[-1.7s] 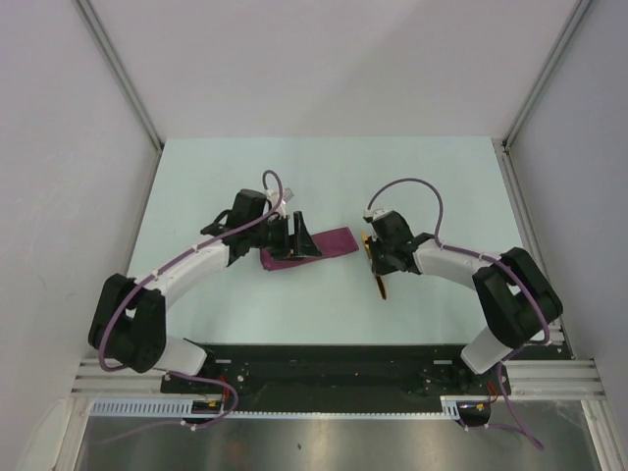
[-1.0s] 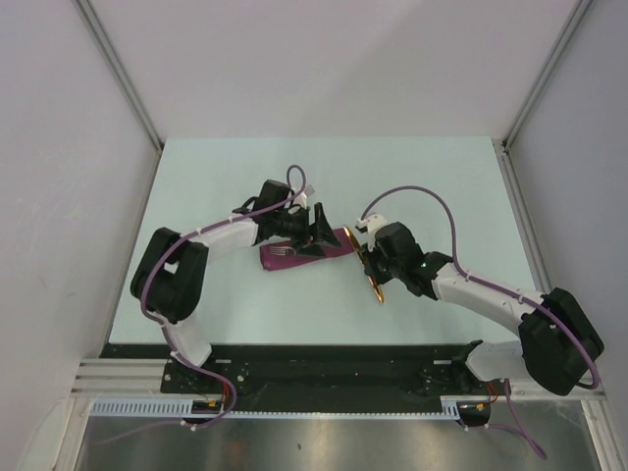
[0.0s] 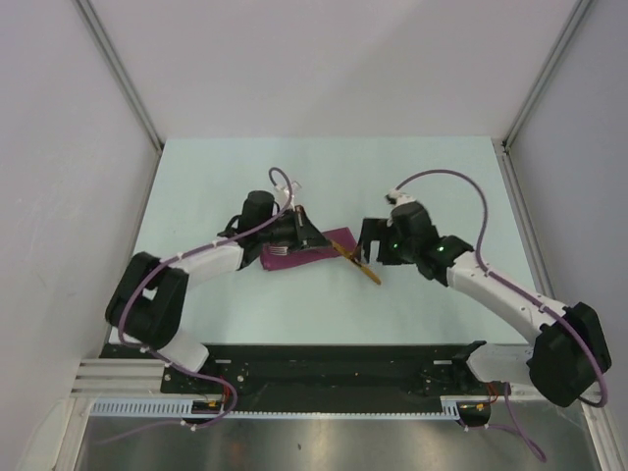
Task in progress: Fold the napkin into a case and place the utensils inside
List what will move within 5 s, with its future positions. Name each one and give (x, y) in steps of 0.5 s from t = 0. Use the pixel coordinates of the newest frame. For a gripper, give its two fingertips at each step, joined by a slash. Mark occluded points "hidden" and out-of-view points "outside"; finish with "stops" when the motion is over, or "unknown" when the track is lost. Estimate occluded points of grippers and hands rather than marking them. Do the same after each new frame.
gold knife: (350, 258) (347, 246) (349, 238) (354, 235) (355, 235) (316, 238) (308, 246) (301, 254) (299, 257) stops
robot's left gripper: (332, 243)/(332, 243) (330, 237)/(330, 237) (325, 238)/(325, 238) (311, 243)/(327, 249) (327, 255)/(330, 257) (295, 253)/(295, 253) (260, 268)/(260, 268) (262, 265)/(262, 265) (275, 272)/(275, 272) (271, 266)/(276, 263) (261, 262)/(267, 257)
robot's right gripper: (355, 255)/(384, 255) (360, 225)/(370, 253) (359, 229)/(359, 230) (365, 231)/(365, 232) (363, 232)/(363, 232) (343, 223)/(353, 239) (353, 238)/(359, 241) (317, 250)/(328, 244) (314, 272)/(318, 254) (320, 270)/(321, 267) (322, 268)/(322, 265)

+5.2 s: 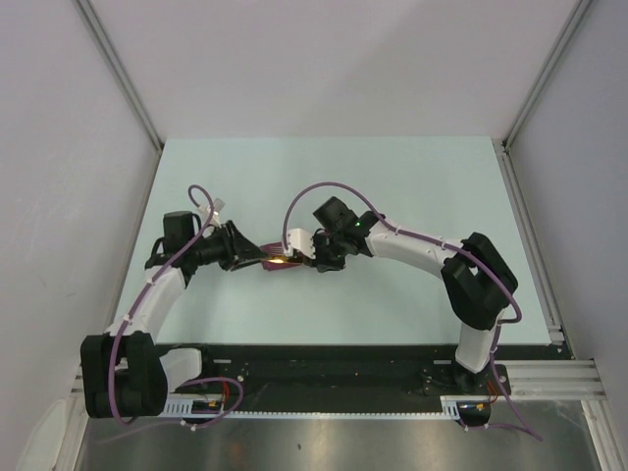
gold knife: (293, 260) (288, 262) (284, 261) (281, 259) (279, 255) (281, 253) (281, 250) (279, 244) (280, 251) stops
robot's left gripper: (263, 258)/(267, 254) (265, 257)/(266, 256) (266, 259)/(266, 259) (259, 253)/(259, 253) (252, 250)/(252, 250) (252, 247)/(252, 247) (250, 241)/(250, 241) (246, 251)/(252, 244) (247, 252)/(252, 247) (251, 249)/(251, 249) (251, 247)/(251, 247)
robot's right gripper: (320, 269)/(320, 266) (313, 268)/(313, 265) (312, 269)/(311, 266) (305, 265)/(305, 258) (311, 249)/(315, 232) (294, 258)/(298, 236) (289, 265)/(289, 264) (288, 251)/(288, 248) (292, 261)/(291, 258) (289, 262)/(288, 259) (284, 260)/(282, 246)

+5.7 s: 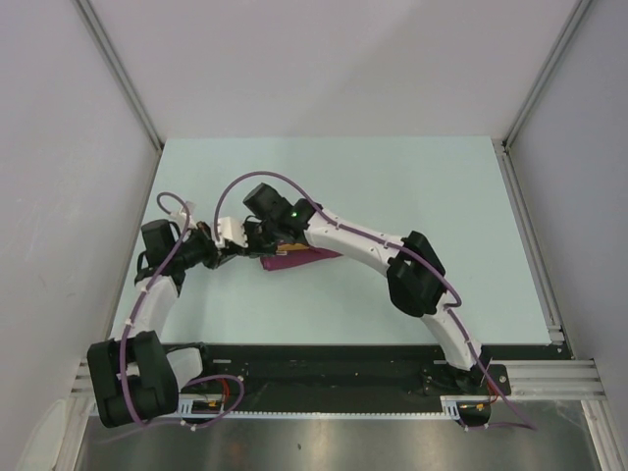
gold knife: (273, 247) (275, 254) (278, 256) (283, 255) (287, 256) stops
purple napkin: (309, 248) (310, 248) (312, 248) (316, 249) (320, 249) stops
robot's left gripper: (246, 246)/(246, 246) (228, 255)/(232, 248) (221, 257)/(225, 250) (230, 259)/(234, 252) (246, 264)/(250, 258) (256, 266)/(259, 261) (264, 265)/(264, 265) stops
robot's right gripper: (252, 255)/(251, 250) (253, 261)/(252, 258) (258, 263)/(257, 259) (268, 263)/(267, 260) (277, 265)/(276, 262) (277, 266)/(276, 262) (277, 265)/(276, 262) (284, 271)/(283, 244) (339, 203)/(363, 197) (381, 218)/(381, 218) (368, 231)/(368, 231)

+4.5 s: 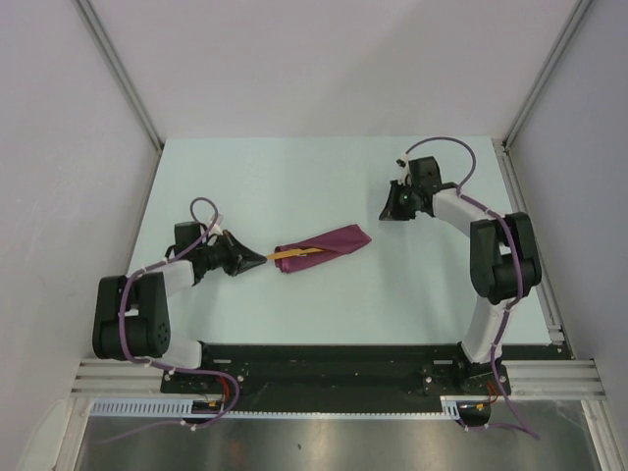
gold knife: (289, 254) (289, 255) (289, 254) (289, 254) (291, 255) (292, 255) (296, 260) (296, 258) (300, 264) (303, 263) (305, 260)
robot's left gripper: (265, 259)/(265, 259) (266, 261)/(266, 261) (266, 260)/(266, 260) (266, 260)/(266, 260) (267, 264)/(267, 264) (270, 262)/(270, 262) (276, 269)/(276, 269) (271, 263)/(271, 263) (277, 276)/(277, 276) (276, 275)/(276, 275) (281, 270)/(281, 270)
robot's right gripper: (381, 218)/(381, 218) (369, 231)/(369, 231) (367, 222)/(367, 222) (366, 238)/(366, 238) stops

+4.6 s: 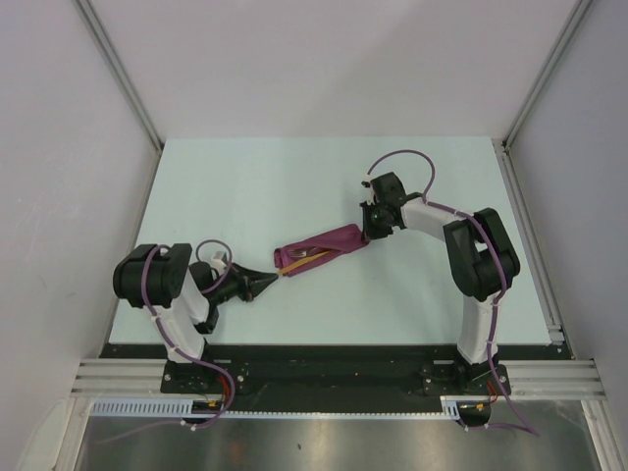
gold knife: (303, 262) (306, 259) (308, 256) stops
robot's left gripper: (277, 274)/(277, 274) (282, 269)/(282, 269) (289, 267)/(289, 267) (292, 265)/(292, 265) (283, 255)/(285, 245) (279, 266)/(286, 256) (280, 251)/(288, 245) (303, 252)/(309, 250) (300, 246)/(311, 245) (326, 266)/(341, 272) (319, 275)/(333, 285)
robot's right gripper: (363, 240)/(363, 240) (362, 240)/(362, 240) (361, 239)/(361, 239) (360, 239)/(360, 239) (360, 239)/(360, 239) (360, 238)/(360, 238) (362, 239)/(364, 239) (353, 243)/(356, 242) (354, 241)/(367, 239) (370, 253)/(397, 254) (397, 270)/(414, 271)

